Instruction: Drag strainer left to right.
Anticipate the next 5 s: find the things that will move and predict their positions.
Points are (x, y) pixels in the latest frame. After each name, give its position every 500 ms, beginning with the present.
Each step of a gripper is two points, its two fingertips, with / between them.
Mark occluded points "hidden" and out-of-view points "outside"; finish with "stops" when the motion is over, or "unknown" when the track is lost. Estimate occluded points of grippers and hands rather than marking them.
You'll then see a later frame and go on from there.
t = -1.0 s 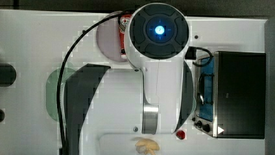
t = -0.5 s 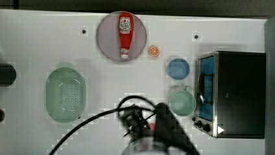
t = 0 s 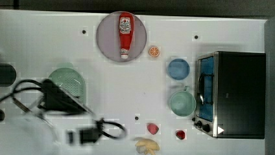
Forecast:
green oval strainer: (66, 95) (66, 95) (66, 95) (66, 95) (66, 95) (67, 95) (75, 96) (94, 96) (112, 95) (131, 93) (144, 93)
gripper: (96, 124)/(70, 102) (59, 125)/(43, 108) (54, 112)/(47, 92) (70, 113)/(69, 95) (75, 110)/(74, 93) (81, 107)/(82, 90) (90, 106)/(91, 88) (110, 106)/(111, 89) (124, 104)/(126, 86) (142, 102)/(143, 85) (156, 101)/(157, 84)

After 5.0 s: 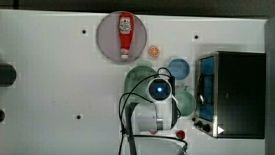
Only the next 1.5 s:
gripper: (156, 101)/(157, 84) (152, 106)/(149, 89) (157, 99)/(150, 79) (160, 116)/(142, 89)

